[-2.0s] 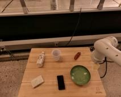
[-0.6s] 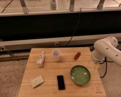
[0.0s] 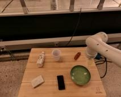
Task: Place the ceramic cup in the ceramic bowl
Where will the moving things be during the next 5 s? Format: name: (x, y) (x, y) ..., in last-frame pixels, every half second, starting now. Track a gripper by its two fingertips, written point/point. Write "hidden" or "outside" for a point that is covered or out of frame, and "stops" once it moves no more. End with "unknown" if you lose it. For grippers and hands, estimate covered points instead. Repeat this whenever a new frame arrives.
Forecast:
robot's right gripper: (88, 66)/(84, 53) (85, 63)/(81, 51) (81, 61)/(76, 49) (77, 59)/(71, 48) (75, 58)/(68, 47) (72, 57)/(64, 48) (69, 58)/(61, 50) (67, 59)/(59, 51) (66, 60)/(57, 52) (65, 60)/(57, 52) (65, 59)/(56, 52)

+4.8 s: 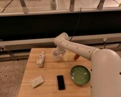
translucent white cup: (56, 55) (56, 55) (56, 55) (56, 55) (58, 54) (60, 53) (62, 53) (66, 55) (70, 57) (73, 60) (75, 64)
robot's right gripper: (65, 59)/(56, 52) (65, 59)/(56, 52) (64, 59)/(56, 52) (62, 58)/(57, 54) (60, 54)/(59, 53) (63, 53)/(62, 53) (65, 54)/(65, 53) (69, 54)/(69, 54) (73, 58)/(73, 57) (76, 62)/(75, 61) (79, 65)/(79, 64)

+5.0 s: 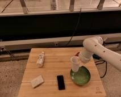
translucent white cup: (75, 64) (76, 65) (76, 66) (77, 66) (77, 66) (77, 66) (77, 67) stops
robot's right gripper: (79, 65)/(79, 64) (80, 66)/(79, 66) (80, 67)/(79, 66) (80, 67)/(79, 66) (80, 67)/(80, 67) stops

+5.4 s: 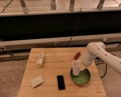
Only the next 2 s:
robot's right gripper: (80, 69)/(79, 67) (81, 69)/(79, 67) (81, 70)/(79, 67) (81, 70)/(79, 67) (82, 71)/(78, 66)

